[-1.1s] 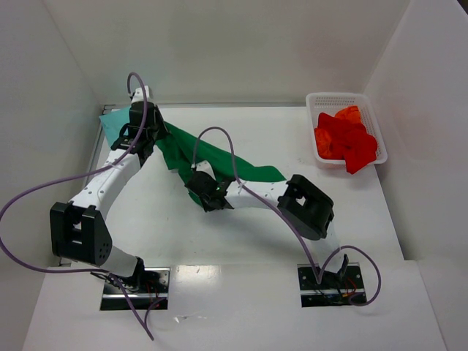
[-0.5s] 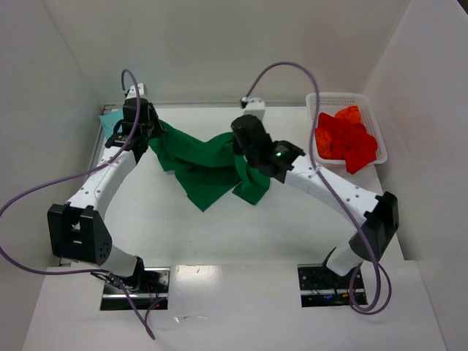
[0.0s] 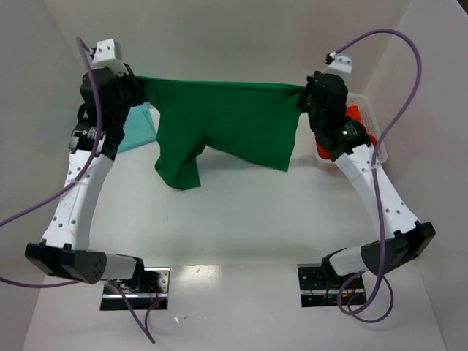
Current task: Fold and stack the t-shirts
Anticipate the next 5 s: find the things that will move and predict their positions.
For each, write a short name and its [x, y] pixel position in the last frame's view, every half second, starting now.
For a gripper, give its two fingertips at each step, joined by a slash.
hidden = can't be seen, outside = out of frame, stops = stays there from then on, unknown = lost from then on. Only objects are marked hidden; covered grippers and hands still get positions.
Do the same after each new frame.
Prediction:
green t-shirt: [215, 121] [219, 123] [151, 203] [143, 214] [177, 191] [196, 198] stops
robot's left gripper: [140, 81]/[140, 81] [112, 84]/[112, 84] [46, 142]/[46, 142] [131, 121]/[131, 121] [175, 101]/[175, 101] [172, 126]/[172, 126] [184, 133]/[184, 133] [182, 127]/[182, 127] stops
robot's right gripper: [306, 90]/[306, 90] [328, 89]/[328, 89] [371, 119]/[371, 119] [281, 145]/[286, 145] [244, 162]/[261, 159] [227, 175]/[247, 170] [229, 196]/[249, 188] [217, 236]/[236, 225] [208, 246]/[227, 235] [211, 244]/[229, 234] [215, 239]/[222, 235]

